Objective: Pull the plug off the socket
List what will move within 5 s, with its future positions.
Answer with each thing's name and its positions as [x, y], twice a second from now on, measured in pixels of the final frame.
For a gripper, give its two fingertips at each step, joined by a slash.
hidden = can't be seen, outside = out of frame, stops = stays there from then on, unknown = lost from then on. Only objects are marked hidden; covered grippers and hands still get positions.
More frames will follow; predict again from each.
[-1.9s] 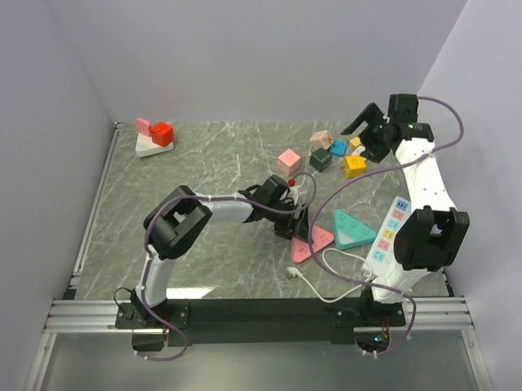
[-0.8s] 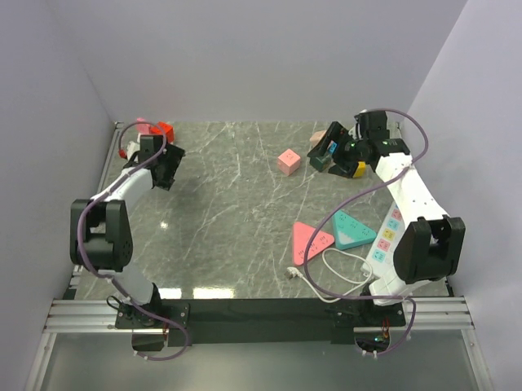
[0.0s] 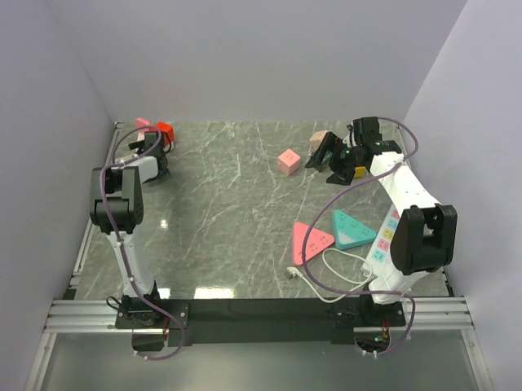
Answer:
white triangular socket: [151, 145] [153, 143] [157, 150] [197, 175] [225, 200] [227, 202] [228, 202] [227, 203] [228, 203] [231, 203] [240, 206]
red cube plug: [162, 134] [164, 131] [167, 140] [212, 173] [237, 205] [239, 208] [239, 209] [238, 210] [238, 210] [240, 209] [250, 214]
flat pink plug: [143, 126] [144, 125] [148, 132] [200, 156] [235, 182] [237, 184] [237, 184] [237, 185] [238, 185] [242, 186] [251, 189]
robot's left gripper: [161, 168]/[154, 145] [154, 154]/[149, 139] [151, 158]/[150, 148] [185, 176]/[191, 170] [212, 199]/[220, 196] [215, 202]/[223, 199] [216, 202]/[223, 199] [205, 214]/[227, 204] [216, 208]/[230, 200] [219, 204]/[227, 200] [225, 208]/[233, 205]
robot's right gripper: [307, 166]/[326, 180] [305, 169]/[324, 182] [305, 168]/[323, 181] [284, 178]/[303, 187] [248, 200]/[267, 204] [236, 207]/[257, 213] [230, 208]/[242, 214] [228, 207]/[240, 215] [228, 208]/[240, 217] [230, 208]/[242, 217] [241, 213]/[253, 221]

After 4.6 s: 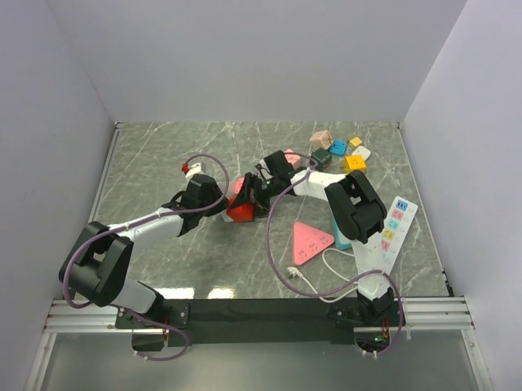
white triangular socket: [231, 203] [241, 206] [245, 200] [243, 200] [222, 204] [221, 207] [226, 211] [235, 216] [243, 218] [247, 216] [256, 202]
red cube plug: [241, 209] [251, 214] [256, 208] [255, 207] [269, 195] [312, 210] [322, 218] stops
flat pink plug: [242, 186] [251, 189] [255, 183] [253, 182] [233, 189] [235, 193] [243, 201] [253, 207] [259, 206] [262, 203] [272, 186]
robot's left gripper: [220, 204]/[227, 200] [227, 208]/[235, 205] [232, 202]/[239, 200] [227, 201]/[235, 199] [207, 207]/[215, 204] [210, 205]/[219, 203] [217, 210]/[225, 209] [221, 218]/[228, 216] [235, 223]/[241, 219] [237, 223]/[242, 219] [247, 202]/[252, 198]
robot's right gripper: [231, 209]/[243, 217] [244, 212]/[256, 220] [248, 208]/[260, 216] [244, 207]/[257, 214] [263, 189]/[273, 198] [308, 206]/[324, 214] [315, 214]/[332, 223] [300, 179]/[321, 193] [261, 192]/[280, 203] [258, 203]/[260, 205] [273, 180]/[276, 182]

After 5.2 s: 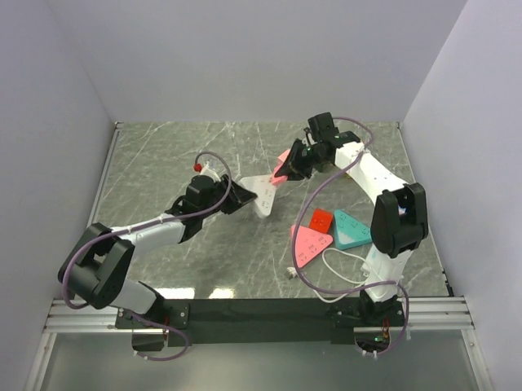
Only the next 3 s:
white triangular socket: [260, 192] [247, 208] [251, 211] [273, 221] [280, 232] [281, 237] [281, 237]
flat pink plug: [279, 176] [292, 169] [301, 168] stops
robot's left gripper: [249, 199]/[254, 195] [236, 215]/[242, 211] [241, 218]/[247, 215] [265, 230]/[270, 228] [268, 240]/[275, 238] [256, 249]/[276, 245] [223, 225]/[248, 222]
robot's right gripper: [277, 176]/[280, 178] [284, 161]/[288, 164] [298, 168]/[301, 171] [295, 159]/[313, 173] [307, 141]/[329, 154] [326, 168]/[351, 178] [337, 184]/[364, 193]

